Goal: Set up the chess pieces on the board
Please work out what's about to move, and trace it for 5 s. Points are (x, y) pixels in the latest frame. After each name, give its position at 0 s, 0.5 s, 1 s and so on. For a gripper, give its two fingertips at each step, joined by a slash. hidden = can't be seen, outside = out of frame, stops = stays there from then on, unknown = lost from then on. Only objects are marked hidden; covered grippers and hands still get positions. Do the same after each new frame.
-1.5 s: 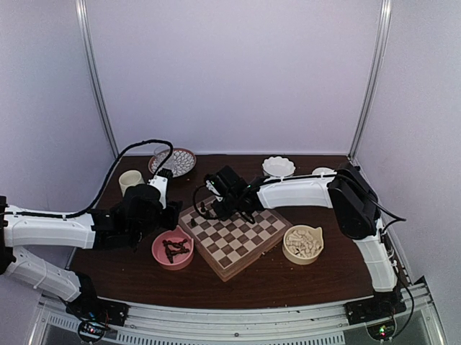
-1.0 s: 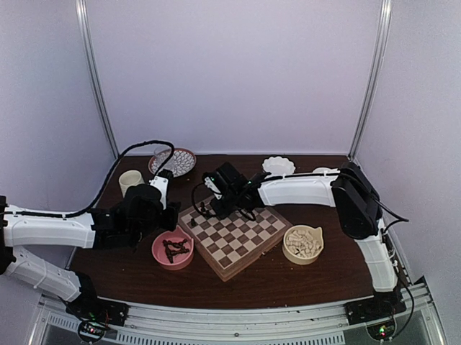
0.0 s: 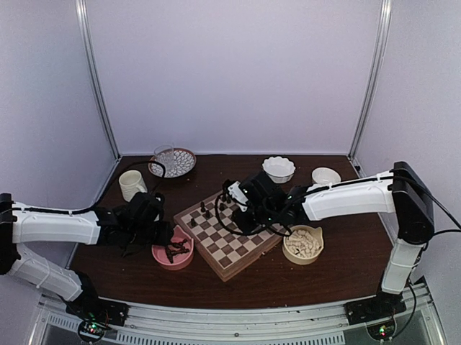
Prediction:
dark chess piece: (177, 244) (177, 244) (177, 244) (176, 245) (173, 246) (165, 245) (161, 244) (165, 241) (171, 240) (174, 243) (178, 243)
dark chess knight: (168, 244) (168, 244) (168, 244) (168, 244) (168, 244) (163, 246) (158, 246) (162, 244) (167, 243) (171, 243) (175, 240)
dark chess pawn: (169, 255) (169, 255) (169, 255) (168, 255) (167, 255) (168, 254) (169, 249) (167, 245) (164, 246) (163, 250) (164, 253)
robot's left gripper: (163, 232)/(173, 232) (162, 236)/(173, 234) (161, 239)/(171, 237) (166, 240)/(168, 240) (165, 239)/(170, 239) (169, 238)/(172, 238) (164, 224)/(167, 225) (173, 222)/(176, 222) (175, 220)/(178, 221) (185, 226)/(187, 228) (186, 226)/(188, 227)
robot's right gripper: (233, 219)/(239, 215) (234, 218)/(240, 213) (235, 217)/(240, 213) (235, 217)/(241, 212) (235, 217)/(241, 212) (235, 216)/(241, 212) (236, 214)/(242, 210) (221, 229)/(225, 224) (203, 244)/(207, 237) (199, 253)/(204, 241) (198, 258)/(202, 244)

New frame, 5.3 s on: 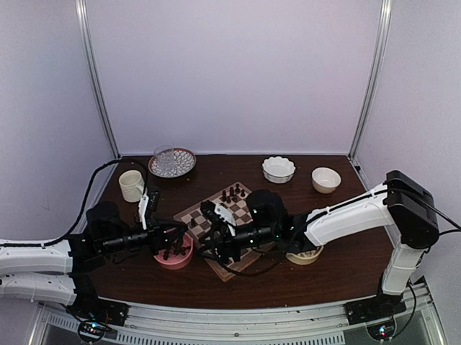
dark chess piece: (179, 244) (183, 245) (183, 246) (184, 245) (187, 243) (191, 242) (196, 240) (201, 235) (204, 231) hidden hidden
dark chess knight: (176, 239) (179, 237) (181, 236) (182, 235) (184, 235) (186, 236) (188, 238) (192, 240) (196, 237) (187, 225) (179, 221)
robot's left gripper: (185, 226)/(187, 227) (190, 228)/(191, 229) (193, 228)/(194, 229) (191, 225)/(192, 227) (196, 231)/(197, 233) (197, 232)/(200, 238) (189, 221)/(195, 235) (196, 233)/(199, 242) (200, 239)/(201, 241) (184, 229)/(186, 230) (178, 224)/(180, 226)
robot's right gripper: (196, 254)/(199, 243) (190, 251)/(193, 242) (185, 249)/(188, 242) (188, 248)/(192, 240) (191, 250)/(195, 242) (190, 248)/(191, 245) (198, 238)/(199, 236) (200, 229)/(201, 227) (204, 228)/(206, 225) (221, 227)/(223, 225) (224, 232)/(228, 229)

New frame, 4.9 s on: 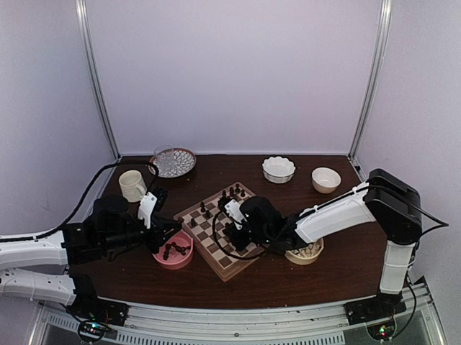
robot's right gripper: (224, 232)/(228, 229) (221, 232)/(229, 225) (219, 226)/(230, 217) (223, 227)/(232, 220) (225, 230)/(231, 225) (225, 230)/(230, 226) (226, 229)/(229, 227) (222, 222)/(225, 220) (204, 197)/(207, 195) (210, 196)/(213, 195) (209, 199)/(211, 198)

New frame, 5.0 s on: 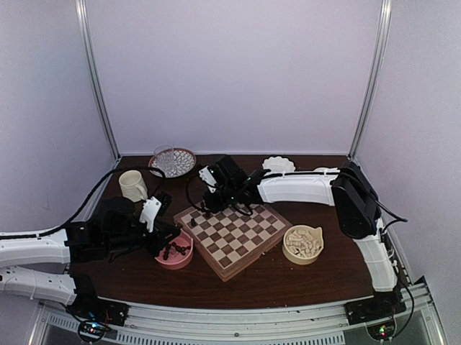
dark chess knight: (179, 226) (179, 226) (179, 226) (179, 226) (179, 226) (179, 227) (183, 230) (203, 233) hidden hidden hidden
robot's left gripper: (176, 230)/(179, 231) (176, 230)/(179, 231) (176, 230)/(179, 231) (177, 230)/(179, 232) (177, 230)/(179, 232) (177, 230)/(179, 232) (181, 234)/(183, 236) (200, 237)/(202, 239) (225, 237)/(227, 239) (223, 249)/(224, 251) (223, 252)/(224, 254)
robot's right gripper: (208, 200)/(210, 198) (209, 202)/(211, 201) (210, 201)/(212, 200) (211, 200)/(213, 199) (208, 201)/(213, 197) (208, 198)/(214, 193) (207, 186)/(214, 179) (230, 241)/(237, 222) (237, 244)/(243, 222) (228, 254)/(230, 234) (226, 254)/(226, 240)

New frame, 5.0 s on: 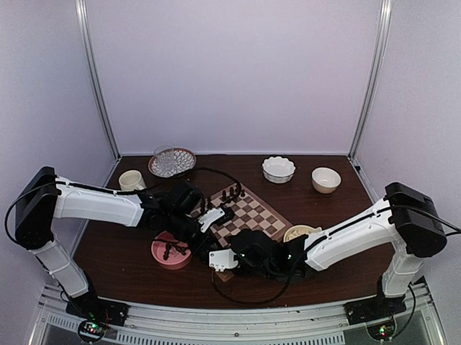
dark chess knight: hidden hidden (210, 234) (212, 230) hidden hidden hidden (220, 234) (214, 241) (197, 214) hidden
robot's left gripper: (223, 252)/(224, 254) (223, 252)/(224, 254) (205, 234)/(212, 242) (206, 226)/(210, 233) (215, 228)/(218, 231) (216, 229)/(220, 234) (220, 232)/(220, 233) (219, 235)/(220, 236) (216, 240)/(218, 242) (192, 207)/(194, 208) (186, 202)/(188, 203)
robot's right gripper: (226, 253)/(227, 239) (226, 252)/(226, 248) (229, 241)/(230, 237) (221, 244)/(222, 240) (217, 244)/(219, 240) (217, 241)/(219, 237) (217, 241)/(221, 235) (222, 239)/(233, 223) (237, 224)/(251, 211) (244, 219)/(259, 207) (245, 216)/(260, 205)

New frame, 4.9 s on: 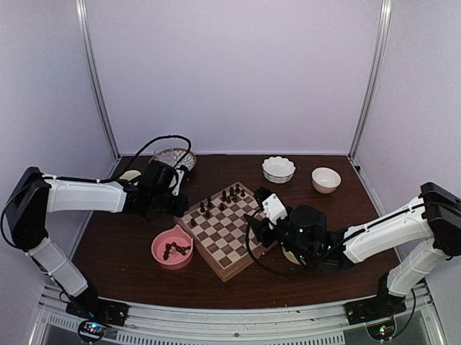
robot's left gripper: (185, 203)/(187, 204) (193, 205)/(195, 206) (194, 208)/(196, 208) (193, 210)/(196, 211) (194, 209)/(196, 210) (191, 205)/(198, 208) (169, 199)/(176, 201) (163, 243)/(169, 245) (159, 247)/(166, 250) (165, 250)/(171, 252) (165, 248)/(169, 249)

